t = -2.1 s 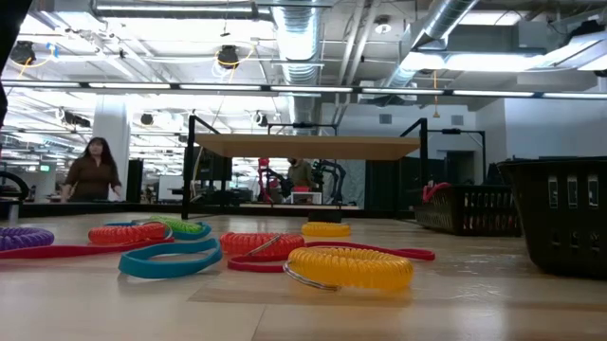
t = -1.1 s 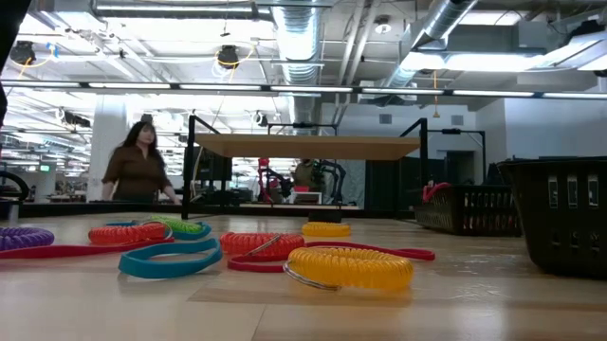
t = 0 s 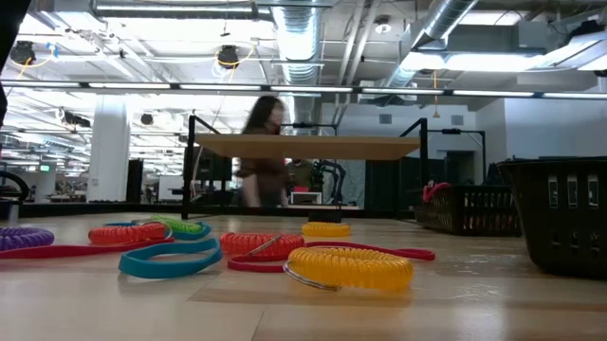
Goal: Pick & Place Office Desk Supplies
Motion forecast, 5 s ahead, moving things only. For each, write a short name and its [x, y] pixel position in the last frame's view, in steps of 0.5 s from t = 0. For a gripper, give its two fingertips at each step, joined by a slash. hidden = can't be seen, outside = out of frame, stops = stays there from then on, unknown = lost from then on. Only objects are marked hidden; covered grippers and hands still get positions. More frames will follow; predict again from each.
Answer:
beige masking tape roll: hidden [527, 2] [523, 77] [510, 126] [473, 152] [432, 176] [448, 183] [457, 187] stops
black tape roll: [324, 216] [324, 216] [324, 216] [324, 216] [324, 216] [324, 216] [324, 216] [324, 216] [325, 216] [366, 147] [425, 43]
robot's left gripper: outside outside outside outside [394, 10]/outside [376, 39]/[386, 28] [355, 155]/[373, 148] [332, 189]/[350, 189] [318, 206]/[335, 210] [349, 210]/[350, 210] outside
robot's right gripper: outside [478, 4]/[478, 4] [490, 76]/[490, 76] [470, 114]/[470, 114] [457, 152]/[457, 152] [489, 149]/[481, 151] [515, 54]/[506, 69] outside/[541, 23] [535, 13]/[530, 34] [530, 18]/[526, 36] [490, 6]/[487, 18]

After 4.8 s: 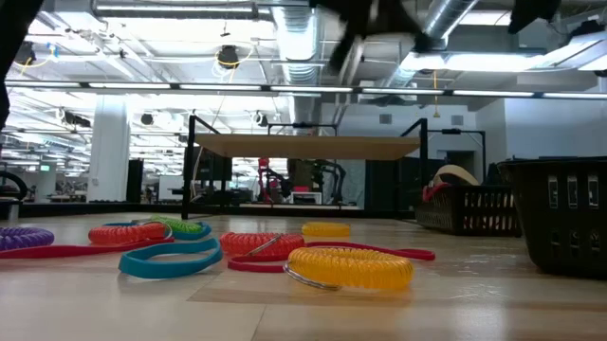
black tape roll: [425, 43] hidden hidden hidden hidden hidden [487, 92] hidden hidden hidden hidden
robot's left gripper: [428, 41]/[429, 41] outside outside outside outside outside outside outside [368, 163]/[388, 153] [330, 205]/[356, 204] [322, 254]/[340, 258]
robot's right gripper: [513, 21]/[510, 33] outside outside outside outside outside [480, 162]/[480, 162] [484, 136]/[480, 150] [494, 59]/[489, 91] [501, 55]/[495, 88] [507, 54]/[500, 89]

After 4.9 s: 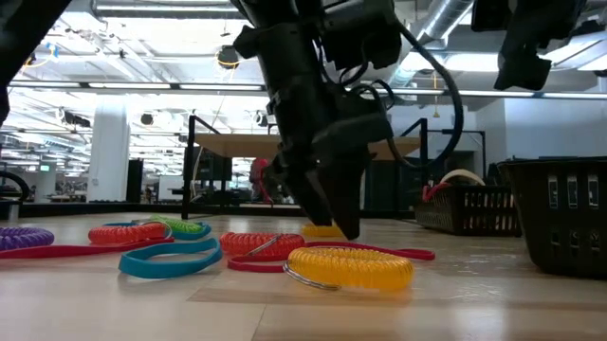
yellow coil keychain: [325, 229] [358, 204] [414, 61] hidden hidden hidden hidden hidden hidden hidden hidden
robot's left gripper: [325, 244]/[349, 249] [367, 202]/[368, 202] [424, 15]/[425, 15] outside outside outside outside outside outside outside outside
robot's right gripper: [504, 56]/[497, 89] [502, 47]/[495, 83] outside/[465, 1] outside outside outside outside outside outside outside outside

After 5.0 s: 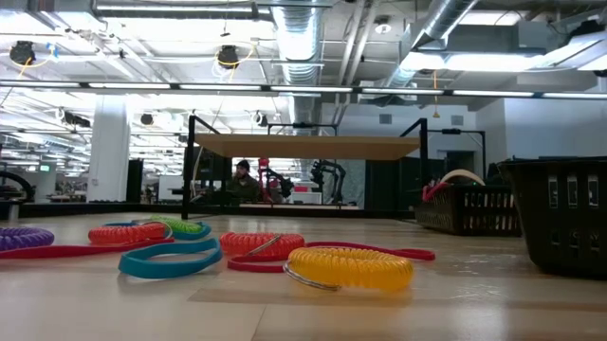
yellow coil keychain: hidden hidden hidden hidden hidden hidden hidden hidden hidden [225, 66] [240, 98]
black plastic basket: hidden hidden hidden hidden hidden [73, 196] [142, 188] [186, 188] [219, 189] stops
green coil keychain: [174, 225] [174, 225] [174, 225] [174, 225] [174, 225] [182, 226] [223, 228] [253, 230] [276, 231] stops
teal rubber band: [159, 230] [159, 230] [159, 230] [159, 230] [161, 230] [176, 228] [215, 223] [247, 223] [273, 223] stops
robot's left gripper: outside outside outside outside outside [137, 216]/[137, 216] [213, 213]/[213, 213] [268, 169]/[268, 169] [226, 39]/[226, 39] outside outside
robot's right gripper: outside outside outside outside outside outside outside outside outside [247, 20]/[247, 22] [241, 109]/[242, 120]

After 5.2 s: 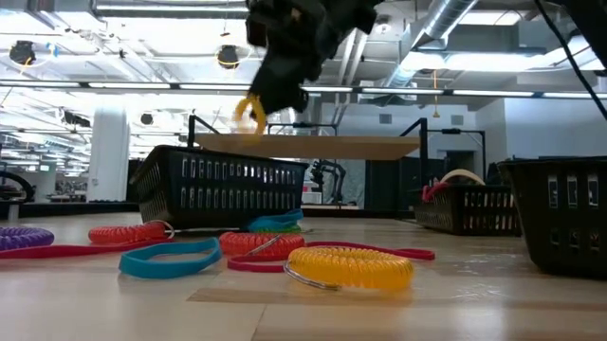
yellow coil keychain: [250, 118] [334, 225] [340, 235] stops
purple coil keychain: [17, 239] [17, 239] [17, 239] [17, 237] [15, 231] [42, 218] [110, 194] [179, 170] hidden hidden hidden
robot's left gripper: outside outside outside outside [15, 206]/[16, 195] outside [188, 69]/[188, 69] [207, 129]/[211, 125] [211, 109]/[239, 69] [91, 143]/[119, 126] [96, 230]/[125, 220]
robot's right gripper: [251, 99]/[253, 118] [269, 63]/[269, 93] [375, 23]/[359, 60] [421, 24]/[407, 57] [444, 21]/[428, 57] [444, 6]/[428, 45] outside/[421, 30] outside/[428, 19] outside/[437, 22] outside/[433, 24] outside/[430, 22]

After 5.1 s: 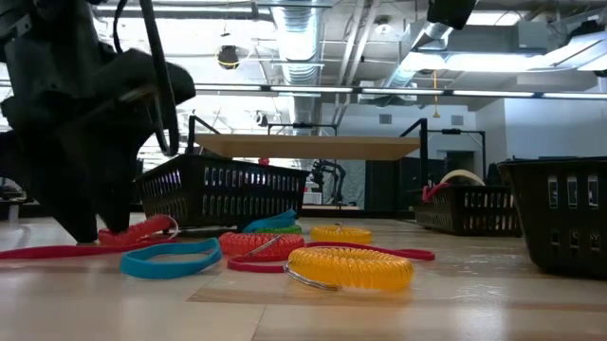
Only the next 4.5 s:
yellow coil keychain: [340, 235] [340, 235] [340, 235] [340, 235] [340, 235] [334, 225] [338, 192] [357, 234] [354, 229] [346, 111]
red coil keychain: [137, 231] [210, 89] [235, 68] [226, 128] [218, 187] [214, 211] stops
robot's left gripper: [91, 248]/[120, 239] [200, 99]/[201, 98] [219, 99]/[219, 99] [221, 145]/[245, 126] [247, 32]/[258, 9] [246, 21]/[255, 0] [248, 15]/outside [250, 1]/outside outside outside
robot's right gripper: outside/[430, 22] outside/[431, 23] outside/[432, 23] [432, 9]/[416, 46] [375, 143]/[361, 165] [340, 237]/[335, 244] [324, 103]/[324, 104] [341, 127]/[340, 131] [335, 234]/[334, 239] [334, 97]/[333, 98]

